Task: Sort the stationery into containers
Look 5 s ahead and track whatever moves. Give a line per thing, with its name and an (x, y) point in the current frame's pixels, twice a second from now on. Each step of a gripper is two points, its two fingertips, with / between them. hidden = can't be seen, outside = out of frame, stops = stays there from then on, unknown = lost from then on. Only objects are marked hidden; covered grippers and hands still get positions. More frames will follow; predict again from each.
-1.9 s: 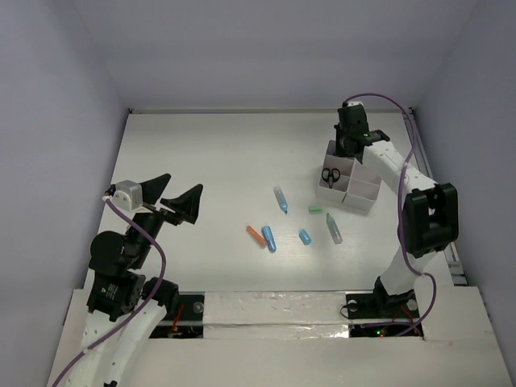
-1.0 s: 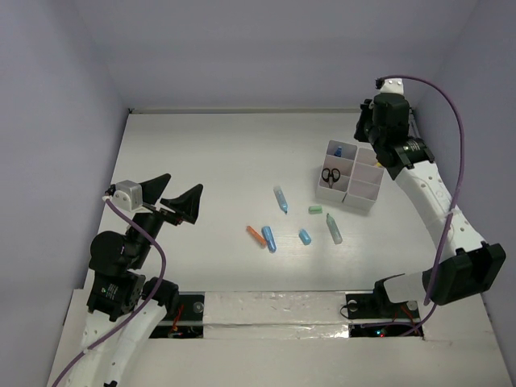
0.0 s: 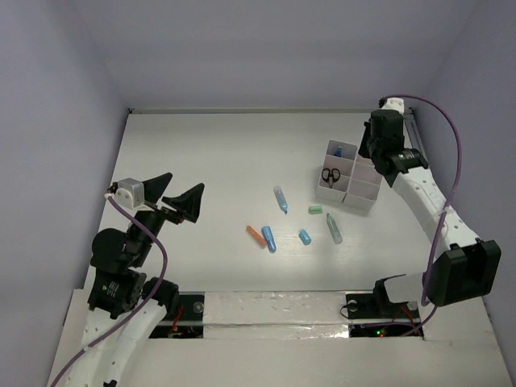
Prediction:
orange highlighter: (256, 235) (256, 235) (256, 235) (256, 235) (256, 235) (255, 232) (284, 185) hidden hidden hidden hidden
robot's right gripper: (368, 143)/(370, 144) (365, 145)/(367, 145) (361, 144)/(374, 147) (272, 185)/(283, 179) (255, 235)/(264, 225) (252, 236)/(258, 230) (251, 207)/(253, 205) (366, 152)/(368, 153) (374, 157)/(376, 158) (372, 161)/(374, 162) (370, 162)/(373, 163)

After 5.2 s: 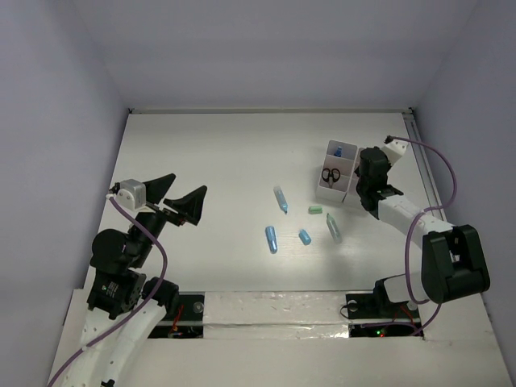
capped blue highlighter: (271, 239) (271, 239) (271, 239) (271, 239) (271, 239) (273, 236) (307, 204) (359, 168) hidden hidden hidden
robot's right gripper: (370, 161)/(373, 162) (370, 162)/(373, 163) (368, 162)/(374, 165) (311, 170)/(317, 170) (265, 232)/(279, 225) (262, 232)/(266, 230) (291, 178)/(297, 177) (372, 159)/(377, 162) (379, 159)/(384, 162) (379, 158)/(384, 161) (368, 154)/(382, 162)

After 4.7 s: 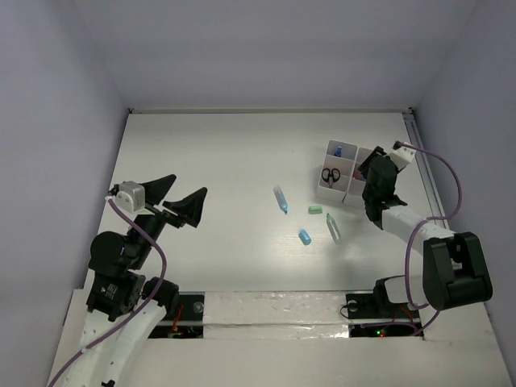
green highlighter body: (334, 229) (334, 229) (334, 229) (334, 229) (329, 226) (302, 199) (260, 171) (243, 173) (241, 177) stops
robot's left gripper: (176, 174)/(206, 187) (179, 173)/(208, 185) (181, 173)/(210, 184) (181, 173)/(210, 184) (184, 174)/(213, 186) (189, 175)/(216, 189) (220, 182)/(231, 188) (234, 193)/(243, 194) (244, 195)/(253, 196) (236, 189)/(249, 190) (242, 186)/(246, 186)
robot's right gripper: (372, 156)/(384, 163) (347, 164)/(359, 168) (323, 211)/(338, 214) (319, 224)/(336, 226) (325, 226)/(332, 226) (322, 214)/(327, 214) (255, 169)/(260, 169) (238, 170)/(242, 169) (237, 176)/(240, 176) (237, 177)/(240, 177) (235, 181)/(238, 180)

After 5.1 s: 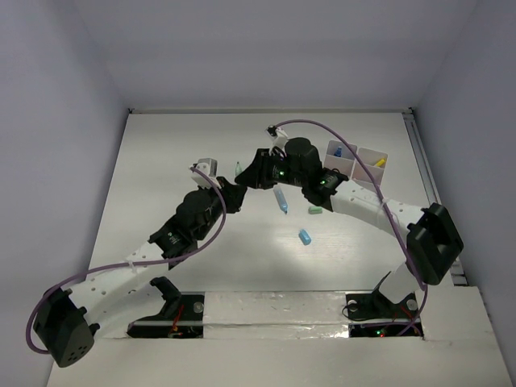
green highlighter body: (239, 180) (235, 177) (231, 174) (229, 176) (225, 177) (225, 178) (225, 178) (224, 179) (223, 178) (223, 177) (233, 183)
green highlighter cap: (315, 210) (315, 210) (315, 210) (315, 210) (315, 210) (315, 208) (310, 208) (304, 209) (304, 209) (303, 210) (287, 171)
robot's left gripper: (242, 185)/(244, 185) (237, 187)/(240, 187) (233, 184)/(236, 185) (231, 184)/(234, 186) (227, 184)/(230, 185) (228, 185)/(231, 187) (227, 185)/(230, 187) (226, 185)/(229, 187) (227, 185)/(229, 186) (226, 184)/(229, 186) (236, 189)/(238, 191)
robot's right gripper: (235, 180)/(238, 180) (238, 176)/(252, 174) (304, 177)/(305, 177) (305, 202)/(314, 197) (308, 213)/(318, 205) (308, 211)/(318, 203) (303, 207)/(308, 205) (295, 202)/(305, 197) (296, 214)/(304, 206) (298, 211)/(303, 207) (277, 162)/(282, 160)

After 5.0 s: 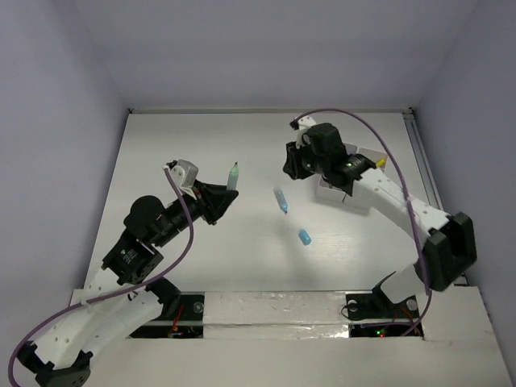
green highlighter body: (232, 182) (239, 188) (250, 191) (255, 200) (255, 200) (255, 199) (255, 197) (253, 197) stops
green highlighter cap: (289, 173) (261, 152) (255, 149) (261, 155) (262, 159) (262, 159) (260, 159) (256, 164) (255, 165) (253, 166) (252, 170)
robot's left gripper: (234, 188)/(237, 190) (242, 193)/(244, 195) (253, 196)/(254, 198) (257, 206)/(258, 208) (259, 205)/(260, 207) (261, 204)/(261, 205) (258, 201)/(258, 202) stops
robot's right gripper: (283, 170)/(288, 168) (250, 146)/(252, 144) (251, 144)/(249, 146) (264, 148)/(262, 147) (259, 154)/(257, 155) (259, 152)/(257, 153) (259, 151)/(257, 152) (253, 156)/(251, 157) (253, 157)/(251, 158) (251, 159)/(249, 159) (247, 166)/(245, 166)

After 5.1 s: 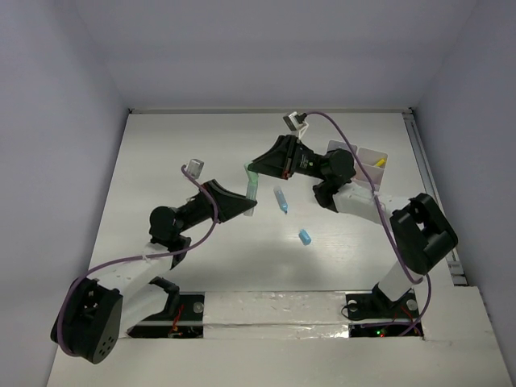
green highlighter body: (251, 194) (247, 192) (247, 192) (248, 195) (245, 202) (242, 204) (240, 202) (273, 206) (327, 179) hidden hidden
green highlighter cap: (252, 171) (252, 170) (252, 173) (251, 177) (245, 184) (248, 186) (246, 184) (278, 191) (336, 168) hidden hidden
robot's left gripper: (255, 199)/(254, 200) (249, 195)/(249, 196) (249, 195)/(249, 197) (250, 200)/(250, 201) (250, 205)/(250, 206) (244, 206)/(244, 208) (243, 203)/(243, 205) (230, 181)/(236, 196) (205, 174)/(228, 189) (197, 185)/(224, 199) (195, 185)/(222, 199)
robot's right gripper: (247, 166)/(246, 165) (251, 166)/(249, 166) (250, 171)/(249, 169) (249, 177)/(248, 174) (240, 184)/(241, 182) (244, 188)/(245, 186) (242, 186)/(243, 183) (246, 192)/(248, 190) (343, 158)/(347, 159) (385, 164)/(389, 167) (380, 170)/(384, 173)

